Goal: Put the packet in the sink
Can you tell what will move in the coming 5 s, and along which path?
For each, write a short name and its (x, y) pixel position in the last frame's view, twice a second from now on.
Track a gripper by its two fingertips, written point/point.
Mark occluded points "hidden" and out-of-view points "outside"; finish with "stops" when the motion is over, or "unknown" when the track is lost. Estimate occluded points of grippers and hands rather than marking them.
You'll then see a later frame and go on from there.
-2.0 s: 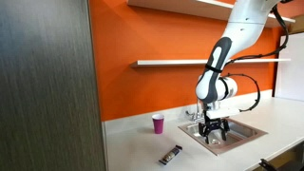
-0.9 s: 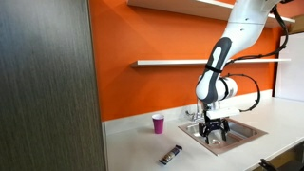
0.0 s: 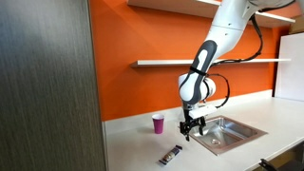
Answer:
gripper: (201, 135)/(189, 140) (189, 135)/(179, 141) (181, 137)/(172, 144) (178, 140)/(168, 147) (177, 140)/(168, 147) (178, 140)/(168, 148) (179, 143)/(167, 149) (179, 146)/(164, 151) (180, 147)/(164, 149) (178, 148)/(162, 147) (178, 152)/(163, 149)

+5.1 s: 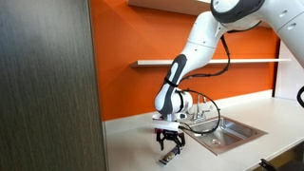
dark snack bar packet: (171, 155) (171, 155) (171, 155) (171, 155) (171, 155) (172, 154) (172, 150) (171, 146) (177, 144) (183, 143) (189, 142)
gripper: (179, 153)/(163, 150) (180, 155)/(165, 151) (181, 156)/(166, 152) (178, 157)/(169, 154) (176, 156)/(170, 155) (176, 155)/(170, 154) (176, 150)/(170, 149) (176, 146)/(170, 145) (180, 145)/(174, 145) (186, 143)/(180, 144) (191, 141)/(185, 142)

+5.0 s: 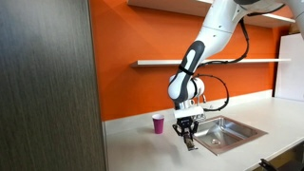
dark snack bar packet: (189, 142) (197, 138) (209, 135) (216, 131) (218, 131) (218, 132) (218, 133) (217, 135) (215, 138) (212, 141) (211, 142)
gripper: (191, 141)/(185, 142) (199, 138)/(193, 139) (210, 135)/(204, 135) (219, 130)/(213, 131) (219, 130)/(213, 131) (219, 130)/(213, 131) (220, 131)/(214, 131) (220, 135)/(215, 135) (217, 139)/(212, 139) (215, 142)/(210, 142) (214, 144)/(209, 144)

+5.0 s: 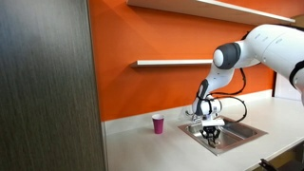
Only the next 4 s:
gripper: (214, 144)/(209, 144) (214, 145)/(208, 145) (216, 142)/(204, 142) (216, 138)/(204, 139) (217, 135)/(205, 137) (217, 134)/(206, 137) (218, 135)/(207, 138) (220, 137)/(208, 141) (223, 138)/(210, 143)

